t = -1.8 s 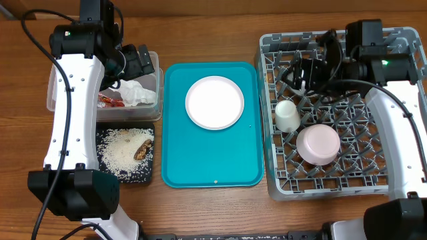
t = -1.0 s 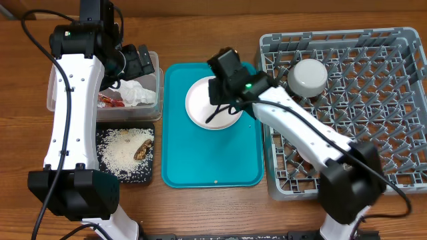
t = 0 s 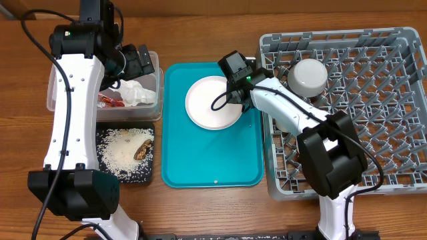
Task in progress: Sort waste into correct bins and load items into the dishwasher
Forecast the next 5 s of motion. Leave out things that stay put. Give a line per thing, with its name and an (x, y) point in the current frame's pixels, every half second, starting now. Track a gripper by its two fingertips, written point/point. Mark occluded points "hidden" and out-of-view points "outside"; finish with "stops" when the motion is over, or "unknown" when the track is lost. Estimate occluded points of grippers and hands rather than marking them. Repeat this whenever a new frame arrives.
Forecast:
pink plate: (214, 103) (214, 103) (214, 103) (214, 103) (209, 103) (205, 103) (205, 103) (205, 103) (210, 97) (244, 74) (289, 81)
robot's right gripper: (240, 93)/(248, 93) (238, 95)/(249, 95) (233, 99)/(248, 100) (233, 102)/(248, 101) (222, 117)/(236, 114) (226, 103)/(240, 99) (226, 96)/(238, 94) (229, 99)/(238, 98) (234, 98)/(234, 98) (300, 52)/(300, 52) (384, 66)/(384, 65)

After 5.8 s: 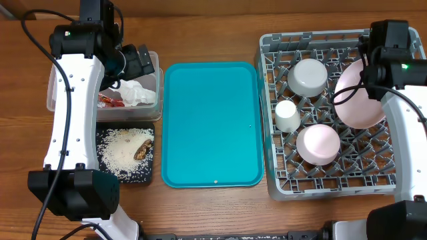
pink plate: (361, 93) (359, 94) (357, 95) (354, 97) (351, 98) (347, 99) stops
robot's right gripper: (399, 77)/(399, 77) (399, 81)/(400, 81) (391, 82)/(391, 82) (388, 80)/(388, 80) (362, 81)/(373, 75) (316, 77)/(353, 64) (283, 61)/(316, 57) (281, 61)/(314, 58) (281, 61)/(314, 58) (281, 61)/(314, 58) (297, 55)/(336, 47)

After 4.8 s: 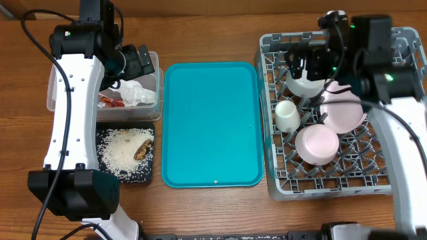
robot's left gripper: (116, 82)/(150, 69) (116, 82)/(150, 69) (116, 82)/(150, 69) (116, 82)/(150, 69) (116, 82)/(150, 69) (116, 82)/(150, 69) (116, 82)/(150, 69) (116, 82)/(150, 69) (111, 79)/(147, 66) (77, 102)/(122, 88) (101, 169)/(140, 158)
robot's right gripper: (286, 58)/(320, 53) (320, 75)/(369, 60) (331, 145)/(382, 125) (311, 143)/(355, 125) (305, 134)/(342, 124) (301, 137)/(335, 133) stops

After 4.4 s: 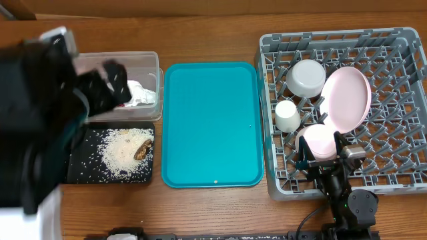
robot's left gripper: (78, 88)/(123, 73) (96, 163)/(136, 151) (105, 139)/(142, 133) (112, 134)/(146, 133) (120, 141)/(152, 139) (118, 141)/(154, 142) stops

